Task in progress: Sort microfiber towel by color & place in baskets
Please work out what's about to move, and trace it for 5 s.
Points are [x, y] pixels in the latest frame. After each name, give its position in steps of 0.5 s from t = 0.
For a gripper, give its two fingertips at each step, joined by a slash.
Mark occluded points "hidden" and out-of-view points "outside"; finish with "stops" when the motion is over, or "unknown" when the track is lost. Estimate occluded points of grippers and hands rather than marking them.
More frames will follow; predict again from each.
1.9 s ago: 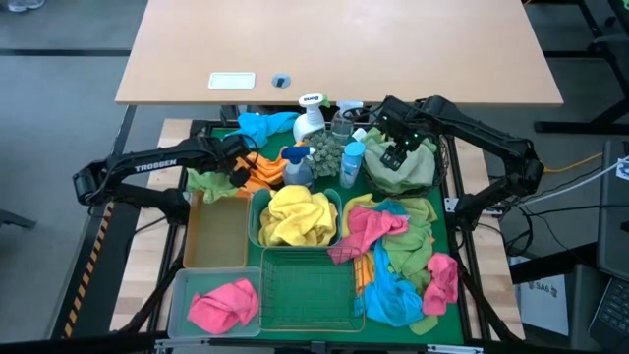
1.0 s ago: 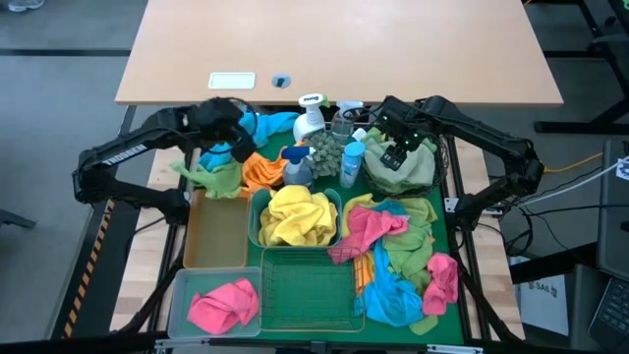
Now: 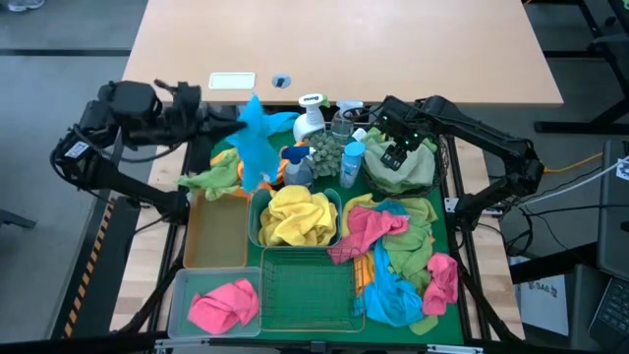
blue microfiber towel: [255, 145] [267, 185] [243, 206] [234, 210] [231, 217] stops
robot's left gripper: [247, 125]/[247, 125] [245, 164]/[245, 164] [209, 192]/[209, 192] [216, 200]/[216, 200] [204, 223]/[205, 224] [195, 225]/[198, 228] [196, 226]/[199, 230] [213, 228]/[216, 232] [228, 222]/[231, 225] [250, 224]/[253, 227] [255, 215]/[257, 219]
robot's right gripper: [394, 155]/[403, 145] [394, 155]/[403, 145] [394, 156]/[403, 145] [394, 156]/[403, 145] [394, 156]/[402, 145] [394, 156]/[402, 145] [394, 156]/[402, 145] [394, 156]/[402, 145] [395, 156]/[403, 145] [391, 154]/[399, 143] [376, 143]/[385, 132]

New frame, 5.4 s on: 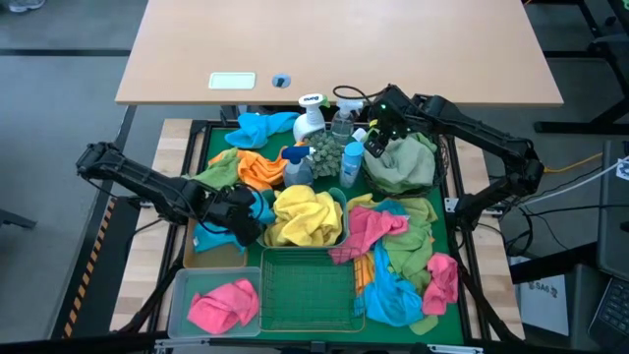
blue microfiber towel: [231, 221] [230, 222] [230, 223] [223, 224] [208, 227] [210, 231] [217, 233] stops
light blue spray can: [351, 164] [351, 164] [351, 164] [350, 165] [348, 170] [345, 183] [345, 183] [337, 180] [331, 184] stops
robot's left gripper: [253, 213]/[260, 223] [254, 211]/[261, 223] [254, 215]/[256, 218] [233, 209]/[234, 209] [199, 220]/[200, 220] [198, 218]/[202, 222] [199, 218]/[204, 223] [203, 219]/[209, 224] [210, 218]/[215, 223] [232, 222]/[236, 227] [255, 210]/[257, 216]
robot's right gripper: [370, 137]/[379, 127] [370, 137]/[379, 127] [370, 137]/[378, 127] [368, 135]/[376, 124] [354, 159]/[359, 149] [351, 176]/[356, 163] [370, 163]/[376, 149] [380, 212]/[379, 199] [385, 227]/[384, 211] [380, 235]/[378, 220] [383, 231]/[383, 220]

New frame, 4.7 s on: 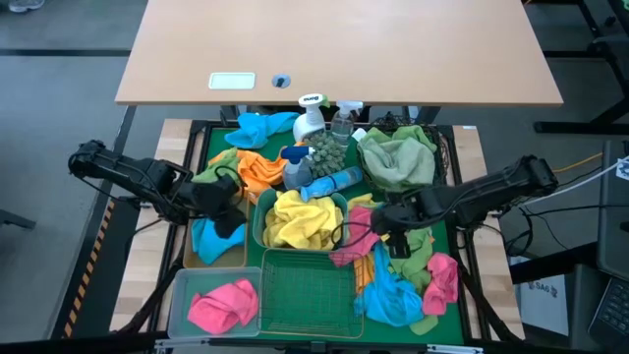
pink microfiber towel: [360, 233] [359, 233] [357, 230] [351, 223] [346, 216] [341, 216] [338, 221] [294, 250] [245, 277] [219, 291] [218, 296]
robot's left gripper: [244, 216]/[247, 221] [263, 204]/[265, 211] [292, 208]/[293, 217] [321, 209]/[322, 218] [336, 205]/[337, 215] [338, 206]/[338, 216] [337, 216]/[337, 216] [295, 232]/[295, 232] [234, 271]/[234, 271] [210, 284]/[210, 284] [214, 292]/[214, 292]
robot's right gripper: [383, 238]/[382, 223] [382, 227]/[381, 225] [371, 215]/[371, 214] [349, 207]/[349, 207] [337, 209]/[337, 209] [335, 208]/[335, 208] [336, 214]/[335, 207] [349, 214]/[347, 196] [355, 215]/[353, 199] stops

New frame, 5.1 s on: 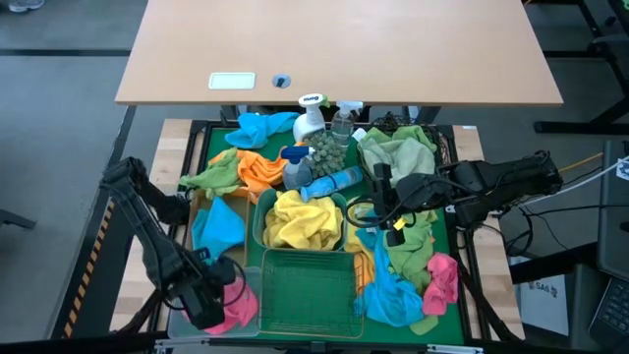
green microfiber towel: [409, 242] [409, 242] [409, 242] [409, 242] [409, 242] [409, 242] [409, 242] [410, 241] [405, 234] [395, 211] [385, 166]
robot's left gripper: [216, 293]/[216, 293] [225, 292]/[226, 295] [221, 293]/[224, 300] [234, 296]/[237, 304] [261, 276]/[264, 285] [271, 262]/[274, 271] [273, 260]/[275, 269] stops
robot's right gripper: [357, 218]/[355, 202] [361, 219]/[358, 202] [363, 219]/[360, 203] [361, 223]/[358, 207] [375, 218]/[372, 204] [388, 225]/[385, 213] [395, 231]/[393, 219] [399, 226]/[399, 224] [400, 220]/[400, 219] [387, 196]/[387, 196] [390, 144]/[390, 144]

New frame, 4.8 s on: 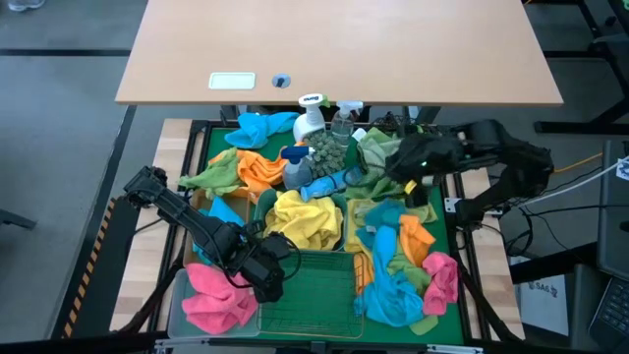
green microfiber towel: [383, 183] [390, 143] [403, 144] [399, 154] stops
robot's left gripper: [275, 257]/[277, 266] [275, 256]/[278, 264] [276, 254]/[279, 262] [276, 254]/[279, 262] [276, 254]/[279, 262] [276, 254]/[279, 262] [275, 251]/[277, 260] [263, 212]/[265, 220] [241, 165]/[246, 172] [221, 160]/[227, 165] [211, 168]/[217, 172]
robot's right gripper: [386, 169]/[386, 169] [403, 119]/[403, 119] [400, 141]/[400, 141] [396, 163]/[396, 163] [398, 165]/[398, 163] [399, 166]/[402, 156] [403, 166]/[406, 155] [402, 153]/[406, 141] [405, 145]/[410, 133] [398, 153]/[403, 142] [398, 153]/[402, 142]

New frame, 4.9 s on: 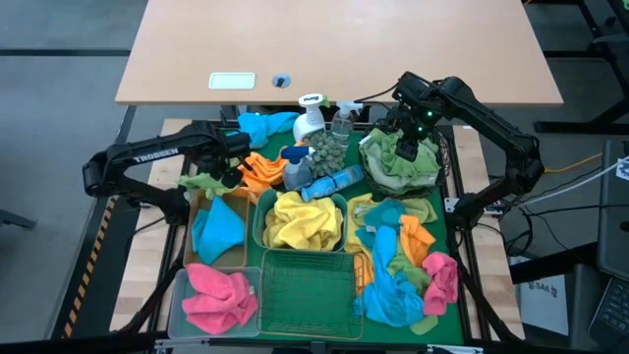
green microfiber towel: [211, 176] [208, 178] [207, 178] [207, 177] [217, 163] [239, 132] [265, 109] [304, 108] [325, 121] [326, 127] [329, 128]
robot's left gripper: [209, 167]/[215, 172] [208, 171]/[214, 176] [208, 175]/[211, 177] [215, 174]/[215, 174] [228, 151]/[228, 151] [233, 116]/[233, 116] [257, 94]/[257, 94] [296, 89]/[296, 89] [330, 110]/[330, 110] [331, 113]/[331, 113] [328, 105]/[329, 107]
robot's right gripper: [398, 153]/[403, 142] [398, 153]/[402, 142] [395, 150]/[400, 139] [395, 150]/[400, 140] [392, 154]/[396, 143] [380, 151]/[383, 141] [360, 114]/[362, 102] [327, 111]/[330, 92] [322, 117]/[327, 98] [323, 112]/[325, 104] [329, 111]/[330, 108]

